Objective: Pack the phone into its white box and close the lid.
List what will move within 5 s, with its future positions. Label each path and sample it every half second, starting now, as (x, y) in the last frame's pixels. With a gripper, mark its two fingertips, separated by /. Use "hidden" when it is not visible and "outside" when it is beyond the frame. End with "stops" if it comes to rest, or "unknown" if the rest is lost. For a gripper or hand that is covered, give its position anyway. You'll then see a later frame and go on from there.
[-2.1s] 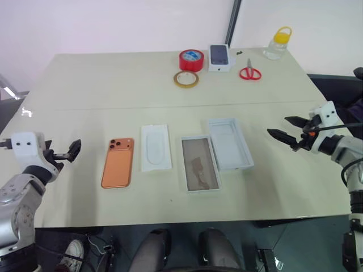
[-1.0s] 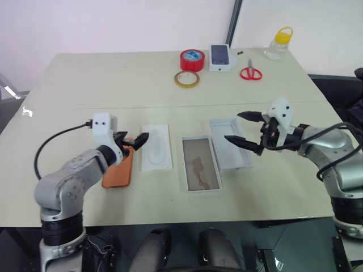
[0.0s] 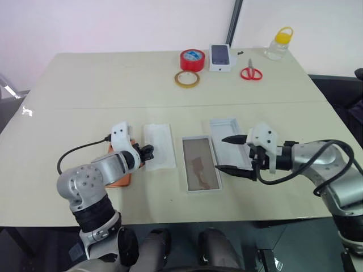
white insert tray: (159, 147) (155, 140) (147, 127) (143, 118) (154, 123) (165, 128) (176, 135) (181, 138) stops
white box base with brown interior: (201, 164) (201, 163) (195, 157) (175, 138) (175, 138) (175, 139) (176, 139) (181, 140) stops
left gripper: (153, 147)/(153, 156) (151, 145)/(150, 147) (142, 131)/(141, 133) (138, 124)/(137, 126) (147, 127)/(147, 130) (156, 130)/(156, 133) (167, 132)/(166, 136) (169, 130)/(168, 132) (141, 128)/(136, 129) (132, 142)/(119, 136) (125, 145)/(114, 141)
right gripper: (215, 166)/(221, 140) (204, 192)/(204, 168) (189, 184)/(190, 180) (171, 161)/(173, 156) (187, 153)/(190, 141) (200, 146)/(204, 130) (197, 148)/(202, 132) (197, 144)/(201, 131) (192, 128)/(193, 126) (182, 136)/(183, 134) (172, 147)/(174, 144)

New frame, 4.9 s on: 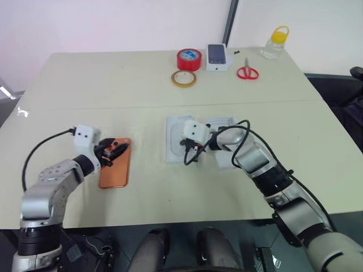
orange phone: (116, 163) (113, 164) (123, 163) (128, 162) (130, 162) (131, 161) (130, 146) (143, 126) (179, 135) (181, 139) (181, 140)
left gripper: (129, 144)/(115, 139) (109, 148)/(108, 151) (130, 158)/(125, 165) (137, 162)/(130, 169) (137, 163)/(132, 169) (135, 162)/(131, 166) (129, 150)/(127, 153) (140, 130)/(137, 134) (177, 137)/(174, 140) (181, 135)/(179, 139) (166, 133)/(165, 136)
right gripper: (180, 144)/(181, 142) (143, 158)/(144, 155) (137, 164)/(137, 160) (137, 165)/(137, 161) (139, 164)/(140, 160) (144, 161)/(144, 157) (150, 148)/(150, 145) (174, 129)/(175, 127) (200, 126)/(201, 124) (202, 127)/(204, 124) (202, 133)/(203, 130)

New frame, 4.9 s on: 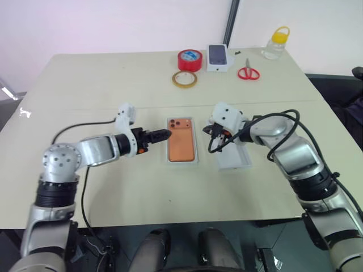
orange phone: (181, 140) (183, 140) (187, 143) (204, 155) (206, 157) (207, 158) (208, 158) (207, 158) (206, 158) stops
white insert tray: (181, 141) (183, 141) (188, 143) (205, 156) (206, 157) (208, 158) (209, 158) (208, 158) (207, 158) stops
white box base with brown interior: (182, 141) (184, 141) (188, 144) (205, 156) (206, 158) (208, 159) (209, 159) (208, 159) (207, 159) stops
white box lid with phone picture: (229, 144) (231, 144) (233, 144) (243, 146) (246, 146) (247, 146) (248, 145) (242, 141) (203, 120) (178, 143) (182, 150)
left gripper: (171, 132)/(170, 135) (155, 137)/(154, 140) (172, 144)/(171, 146) (187, 154)/(185, 155) (185, 154)/(183, 154) (178, 151)/(175, 147) (179, 164)/(176, 156) (178, 171)/(176, 162) (152, 140)/(148, 133) (153, 134)/(149, 128) (174, 144)/(171, 138)
right gripper: (202, 130)/(204, 128) (199, 141)/(201, 138) (198, 147)/(199, 145) (217, 160)/(218, 157) (225, 157)/(226, 152) (226, 150)/(235, 137) (228, 150)/(240, 137) (229, 150)/(235, 144) (196, 126)/(200, 126) (168, 140)/(174, 142) (191, 139)/(196, 141)

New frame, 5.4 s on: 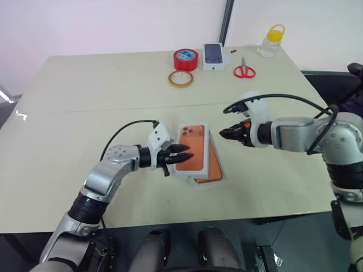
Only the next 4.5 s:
white box lid with phone picture: (191, 151) (188, 152) (195, 151) (205, 154) (208, 156) (208, 155) (209, 155) (209, 156) stops
left gripper: (193, 155)/(190, 147) (162, 137)/(157, 131) (178, 156)/(176, 149) (189, 162)/(185, 154) (191, 162)/(188, 155) (190, 160)/(186, 154) (191, 159)/(187, 153) (193, 153)/(189, 147) (196, 145)/(192, 140) (199, 141)/(194, 135)
right gripper: (219, 133)/(222, 134) (218, 146)/(222, 138) (212, 150)/(214, 142) (217, 151)/(219, 142) (220, 153)/(222, 144) (220, 154)/(221, 145) (220, 155)/(223, 146) (222, 160)/(224, 153) (223, 164)/(226, 160) (224, 168)/(227, 165)

